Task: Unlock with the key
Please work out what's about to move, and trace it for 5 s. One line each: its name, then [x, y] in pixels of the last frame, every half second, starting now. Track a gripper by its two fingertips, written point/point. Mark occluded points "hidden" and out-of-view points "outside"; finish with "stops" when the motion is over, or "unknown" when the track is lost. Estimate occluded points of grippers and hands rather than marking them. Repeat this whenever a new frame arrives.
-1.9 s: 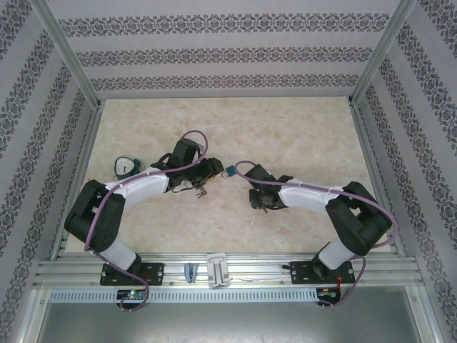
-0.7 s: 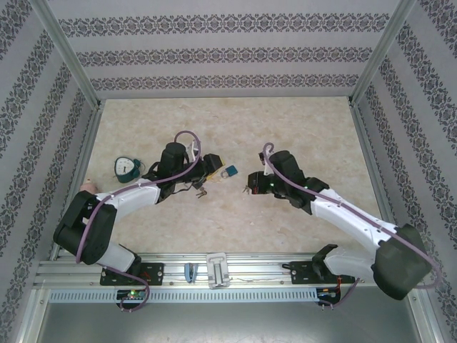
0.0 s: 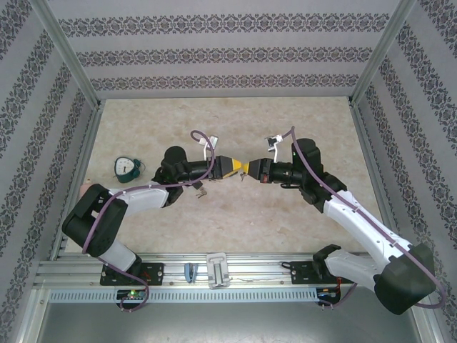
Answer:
silver keys on ring: [243, 174] [244, 170] [247, 170] [250, 170] [251, 170] [250, 173] [248, 178] [246, 183] [244, 187] stops
robot's left gripper: [239, 167]/[241, 165] [244, 167]/[244, 166] [248, 169]/[247, 168] [247, 169]/[247, 168] [247, 170]/[247, 170] [245, 171]/[245, 171] [244, 173]/[244, 173] [240, 179]/[240, 179] [240, 184]/[240, 184] [240, 184]/[240, 184] [227, 172]/[231, 170]
robot's right gripper: [243, 168]/[244, 168] [244, 162]/[244, 162] [248, 158]/[248, 158] [249, 158]/[249, 158] [251, 160]/[251, 161] [251, 162]/[252, 162] [252, 165]/[254, 166] [252, 172]/[255, 174] [245, 175]/[247, 176] [242, 182]/[243, 182] [244, 176]/[244, 176]

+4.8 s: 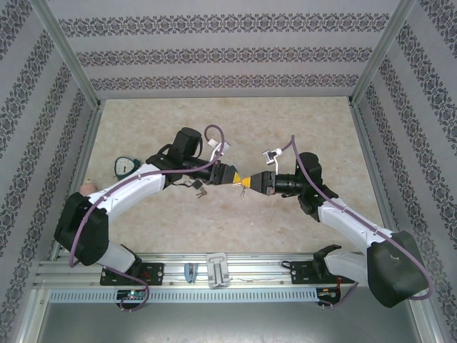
silver keys on ring: [242, 188] [242, 182] [242, 176] [241, 169] [240, 171] [239, 172] [239, 172] [245, 169] [256, 179] [259, 181] [261, 183]
robot's left gripper: [236, 181]/[239, 180] [226, 167]/[229, 165] [233, 163]/[236, 161] [236, 162]/[236, 162] [235, 162]/[235, 162] [236, 162]/[236, 162] [236, 161]/[236, 161] [230, 162]/[233, 159] [222, 163]/[231, 158] [227, 163]/[237, 158] [230, 163]/[239, 159]
robot's right gripper: [242, 182]/[242, 182] [244, 171]/[244, 171] [242, 167]/[242, 167] [243, 165]/[243, 165] [240, 168]/[240, 168] [240, 169]/[240, 169] [239, 170]/[239, 170] [246, 167]/[246, 167] [258, 175]/[258, 175] [262, 179]/[263, 179] [263, 181]/[263, 181]

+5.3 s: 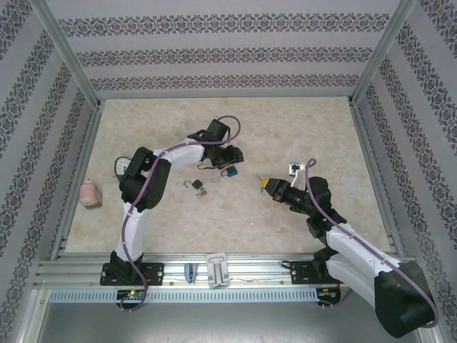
silver keys on ring: [261, 183] [261, 183] [262, 183] [263, 184] [264, 184] [264, 184] [264, 185] [264, 185] [263, 186] [259, 189] [255, 191]
blue padlock: [229, 171] [230, 174] [230, 175] [230, 175] [229, 177] [226, 178] [226, 177] [226, 177] [226, 177] stops
robot's left gripper: [232, 164]/[240, 161] [237, 168]/[245, 166] [237, 167]/[246, 165] [236, 169]/[245, 167] [237, 172]/[244, 172] [234, 175]/[241, 175] [223, 175]/[235, 173] [220, 176]/[233, 171] [221, 180]/[233, 175] [222, 180]/[231, 177] [219, 182]/[228, 178]
robot's right gripper: [263, 181]/[263, 181] [263, 181]/[264, 181] [263, 182]/[263, 182] [264, 181]/[264, 182] [265, 182]/[265, 182] [265, 183]/[265, 183] [265, 182]/[265, 183] [266, 184]/[266, 184] [266, 184]/[266, 184] [266, 184]/[267, 184] [259, 190]/[259, 191]

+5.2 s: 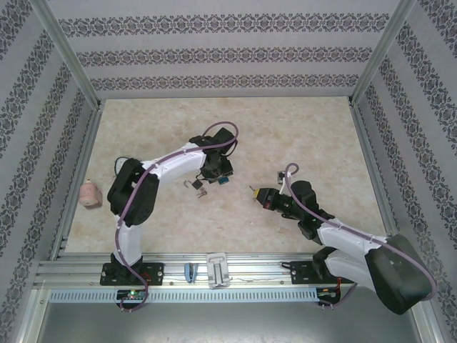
silver keys on ring: [253, 192] [247, 189] [241, 186] [235, 184] stops
blue padlock: [222, 179] [224, 175] [227, 171] [229, 167] stops
robot's left gripper: [218, 179]/[226, 175] [221, 171]/[230, 167] [224, 167]/[232, 162] stops
robot's right gripper: [255, 192]/[255, 192] [249, 187]/[249, 187] [242, 183]/[242, 183] [237, 182]/[237, 182] stops

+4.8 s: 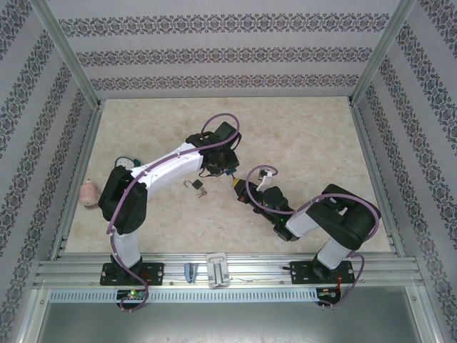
silver keys on ring: [233, 181] [234, 179] [235, 177] [237, 177] [238, 178] [240, 179] [241, 181] [243, 183] [240, 181] [237, 181] [236, 182]
robot's right gripper: [235, 180]/[235, 180] [236, 179]/[236, 179] [237, 175]/[237, 175] [238, 174]/[238, 174] [238, 174]/[239, 175] [242, 177]/[242, 177] [242, 178]/[242, 178] [246, 182]/[246, 182] [242, 180]/[242, 180] [239, 181]/[239, 181] [238, 181]/[238, 181]

